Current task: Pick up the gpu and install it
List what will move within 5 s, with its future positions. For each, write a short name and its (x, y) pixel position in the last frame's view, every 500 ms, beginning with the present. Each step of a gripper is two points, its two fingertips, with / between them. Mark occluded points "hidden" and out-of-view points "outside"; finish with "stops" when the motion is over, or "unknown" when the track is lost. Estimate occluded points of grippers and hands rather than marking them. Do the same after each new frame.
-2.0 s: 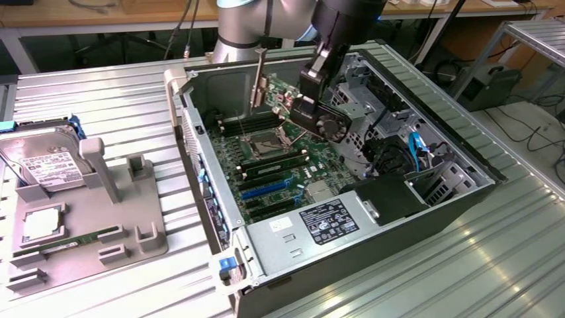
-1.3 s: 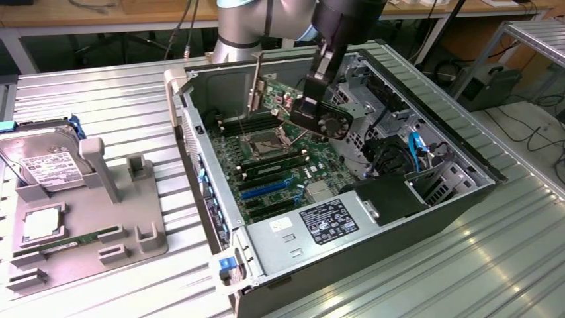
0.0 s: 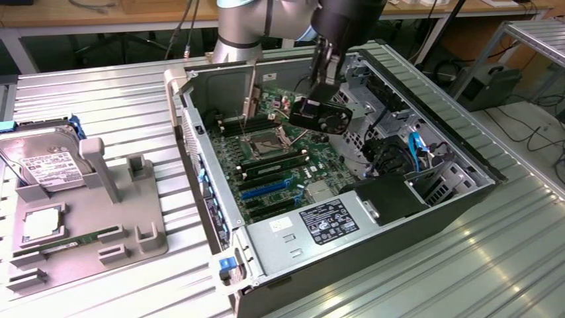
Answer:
graphics card: (301, 110) (299, 111) (298, 114) (297, 116) (296, 123) (296, 129) (295, 136) (295, 143) (292, 146) (288, 149) (283, 152)
gripper: (310, 105)/(310, 112) (309, 106)/(310, 113) (309, 107)/(310, 115) (308, 109)/(311, 116) (307, 112)/(311, 120) (307, 118)/(311, 125) (309, 126)/(313, 133) (306, 134)/(311, 142) (300, 138)/(304, 146) (296, 142)/(300, 150) (291, 147)/(295, 154)

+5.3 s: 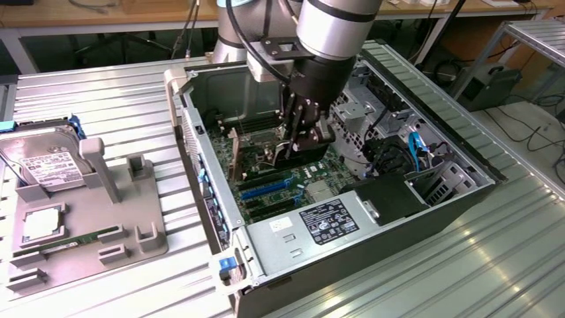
graphics card: (280, 155) (276, 157) (272, 160) (269, 164) (266, 167) (266, 175) stops
gripper: (288, 149)/(292, 157) (284, 152)/(288, 160) (283, 154)/(287, 162) (281, 154)/(285, 162) (276, 159)/(280, 166) (273, 172)/(277, 180) stops

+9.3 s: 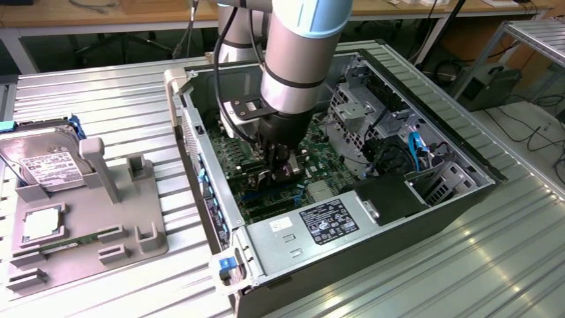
gripper: (269, 174)/(273, 181) (268, 172)/(274, 183) (269, 167)/(275, 178) (270, 159)/(276, 170) (272, 161)/(274, 166) (269, 164)/(270, 164) (269, 164)/(270, 164) (269, 164)/(270, 164) (269, 164)/(269, 164) (267, 168)/(267, 168) (265, 172)/(265, 172)

